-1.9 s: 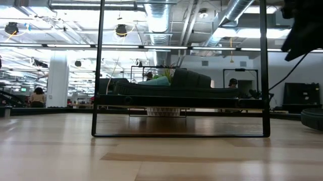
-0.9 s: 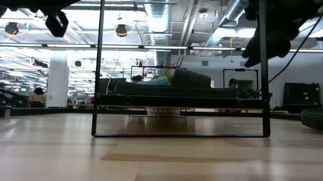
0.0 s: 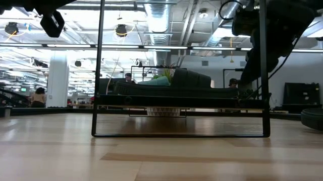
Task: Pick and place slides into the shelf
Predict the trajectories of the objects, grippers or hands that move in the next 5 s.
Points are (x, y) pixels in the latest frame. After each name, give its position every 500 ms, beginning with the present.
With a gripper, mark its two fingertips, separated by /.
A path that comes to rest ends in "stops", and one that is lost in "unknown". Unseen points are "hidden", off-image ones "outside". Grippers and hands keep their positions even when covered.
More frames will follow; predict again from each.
robot's right gripper: (244, 77)/(241, 84) (248, 82)/(248, 83) (251, 73)/(251, 73) (257, 71)/(257, 71) (243, 91)/(243, 91) (228, 94)/(228, 94) (251, 90)/(251, 90) (257, 71)/(257, 71) (305, 51)/(305, 51) outside outside

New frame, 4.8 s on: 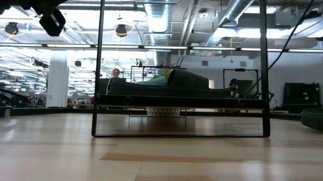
black slide sandal: (314, 119) (314, 119) (314, 119) (314, 119) (312, 117) (310, 114) (308, 116) (304, 120) (303, 111) (302, 86) (297, 60)

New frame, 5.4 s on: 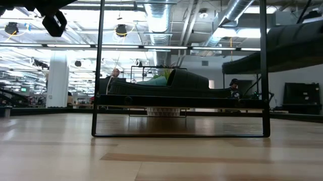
black slide sandal: (285, 50) (273, 35) hidden hidden hidden hidden hidden hidden hidden hidden hidden
robot's right gripper: outside (318, 43)/(318, 43) (256, 2)/(256, 2) outside outside outside outside outside outside outside outside

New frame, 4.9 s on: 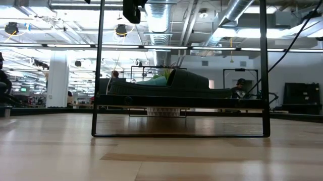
black slide sandal: hidden hidden hidden hidden hidden hidden hidden hidden (203, 1) (193, 1) (179, 3)
robot's right gripper: outside outside outside outside outside outside outside/(224, 2) outside outside outside outside

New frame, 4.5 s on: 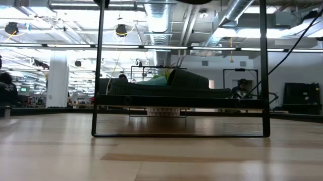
black slide sandal: (193, 1) (179, 3) (164, 5) (155, 7) (155, 9) (161, 14) (169, 25) (167, 36) (166, 44) (166, 52) (172, 58)
robot's left gripper: outside outside outside (113, 5)/(114, 0) (111, 5)/(111, 0) (124, 11)/(125, 6) (132, 34)/(133, 28) (126, 39)/(127, 33) (125, 45)/(126, 39) (126, 50)/(127, 44) (128, 52)/(129, 47)

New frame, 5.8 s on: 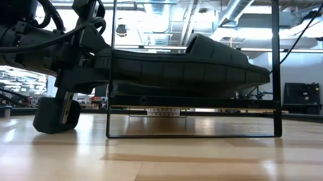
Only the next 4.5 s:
black slide sandal: (183, 68) (184, 75) (184, 76) (184, 76) (183, 76) (182, 76) (181, 76) (180, 76) stops
robot's left gripper: (140, 75)/(142, 67) (137, 90)/(143, 63) (139, 94)/(146, 67) (133, 99)/(140, 73) (129, 103)/(136, 77) (122, 106)/(129, 80) (120, 107)/(127, 81) (117, 108)/(124, 82) (110, 107)/(116, 80) (102, 106)/(108, 79)

